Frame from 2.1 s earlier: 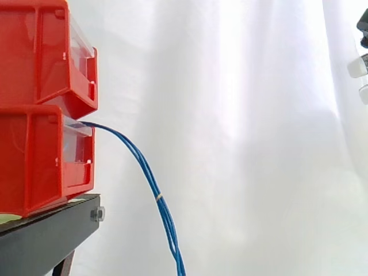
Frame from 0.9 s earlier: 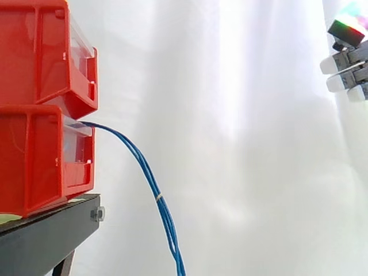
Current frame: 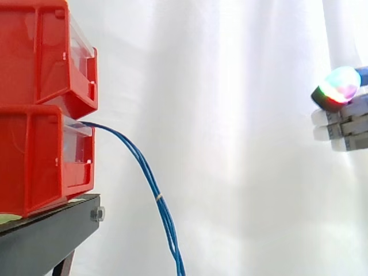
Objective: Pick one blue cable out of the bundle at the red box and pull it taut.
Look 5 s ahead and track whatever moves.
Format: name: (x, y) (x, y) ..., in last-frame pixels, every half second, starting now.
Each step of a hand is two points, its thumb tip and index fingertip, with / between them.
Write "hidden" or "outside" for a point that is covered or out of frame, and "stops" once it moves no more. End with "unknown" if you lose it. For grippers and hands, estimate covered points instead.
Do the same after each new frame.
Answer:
blue cable: (155, 183) (155, 183) (155, 183) (155, 183) (155, 183) (155, 183) (155, 183) (158, 183) (160, 183) (160, 182) (163, 180)
blue cable: (152, 186) (152, 186) (152, 186) (152, 186) (152, 186) (152, 186) (152, 186) (155, 185) (157, 185) (158, 184) (162, 182)
blue cable: (154, 185) (154, 185) (154, 185) (154, 185) (154, 185) (154, 185) (154, 185) (157, 184) (158, 184) (159, 183) (163, 181)
five-fingered robot hand: (367, 26)/(319, 86) (316, 95)/(238, 163) (260, 141)/(186, 217) (245, 152)/(171, 225) (214, 178)/(140, 249) (189, 181)/(116, 251) (179, 170)/(112, 235) (172, 175)/(119, 228) (167, 180)/(121, 223) (163, 182)/(120, 216) (166, 183)/(126, 212)

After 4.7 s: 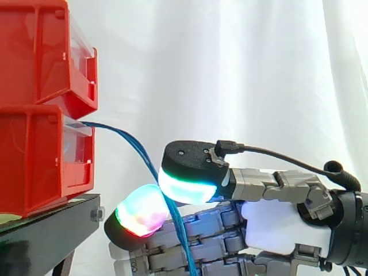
blue cable: (160, 181) (165, 180) (172, 174) (202, 154) (221, 144) (227, 139) (232, 135) (231, 134) (231, 132) (232, 130) (232, 128)
blue cable: (159, 183) (164, 181) (171, 177) (199, 153) (213, 140) (217, 135) (220, 130) (218, 128) (215, 125) (213, 122) (210, 119)
blue cable: (160, 182) (165, 180) (171, 175) (200, 154) (214, 140) (219, 135) (223, 130) (223, 130) (224, 129) (224, 128) (223, 126)
five-fingered robot hand: (163, 182)/(121, 212) (169, 183)/(129, 213) (175, 179)/(139, 208) (192, 140)/(160, 163) (200, 121)/(170, 144) (206, 110)/(171, 138) (211, 101)/(172, 133) (211, 98)/(175, 132) (211, 96)/(179, 131) (210, 96)/(182, 129) (205, 101)/(184, 125)

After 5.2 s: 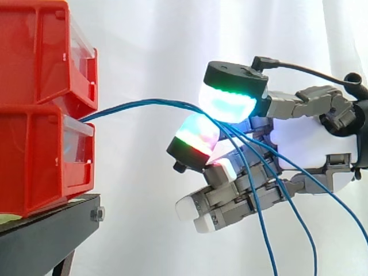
blue cable: (233, 128) (240, 142) (233, 119) (245, 117) (245, 114) (238, 113) (239, 114) (247, 121) (249, 122) stops
blue cable: (209, 117) (216, 128) (227, 117) (227, 109) (218, 109) (221, 106) (223, 108) (221, 109) (222, 109) (224, 108) (227, 105)
blue cable: (223, 125) (220, 130) (229, 117) (230, 110) (229, 110) (231, 111) (229, 111) stops
five-fingered robot hand: (203, 103)/(185, 124) (212, 101)/(189, 137) (210, 96)/(193, 123) (210, 93)/(193, 115) (216, 99)/(193, 113) (216, 95)/(192, 114) (211, 92)/(192, 116) (215, 102)/(192, 117) (213, 100)/(192, 116) (209, 95)/(192, 116) (211, 92)/(194, 115)

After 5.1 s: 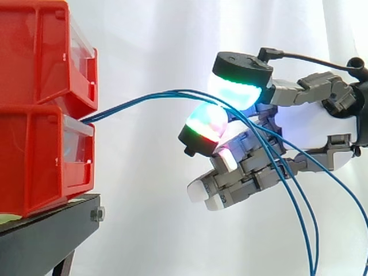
blue cable: (250, 122) (240, 116) (245, 120) (249, 124) (244, 121) (242, 116) (249, 121) (249, 120) (247, 119) (243, 119) (239, 110)
blue cable: (227, 105) (219, 106) (199, 121) (179, 137) (167, 143) (162, 145) (162, 145) (163, 144) (161, 143) (158, 143) (145, 158)
blue cable: (228, 110) (228, 112) (229, 112) (229, 113) (230, 113) (233, 112) (230, 111) (229, 108) (227, 106) (225, 103) (180, 149)
five-fingered robot hand: (211, 92)/(194, 114) (225, 108)/(194, 114) (220, 102)/(194, 115) (214, 97)/(193, 116) (214, 89)/(193, 116) (215, 85)/(193, 115) (211, 92)/(194, 113) (213, 89)/(195, 109) (214, 87)/(194, 106) (226, 97)/(193, 103) (228, 96)/(193, 103)

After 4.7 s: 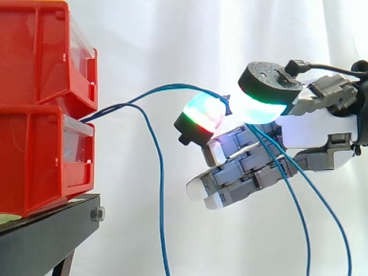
blue cable: (241, 119) (238, 103) (235, 101) (237, 104) (245, 117) (242, 113) (239, 109) (240, 111) (246, 118) (244, 134) (241, 155)
blue cable: (156, 143) (138, 168) (145, 170) (137, 168) (137, 169) (138, 169) (138, 169) (139, 169) (143, 169) (146, 170) (150, 170)
blue cable: (224, 101) (151, 181) (163, 179) (158, 180) (155, 181) (156, 181) stops
five-fingered robot hand: (233, 105)/(193, 102) (224, 90)/(193, 103) (212, 77)/(193, 104) (209, 81)/(193, 104) (209, 88)/(193, 106) (211, 86)/(194, 106) (212, 84)/(194, 107) (213, 85)/(195, 107) (213, 90)/(199, 109) (226, 115)/(212, 135) (241, 146)/(225, 166)

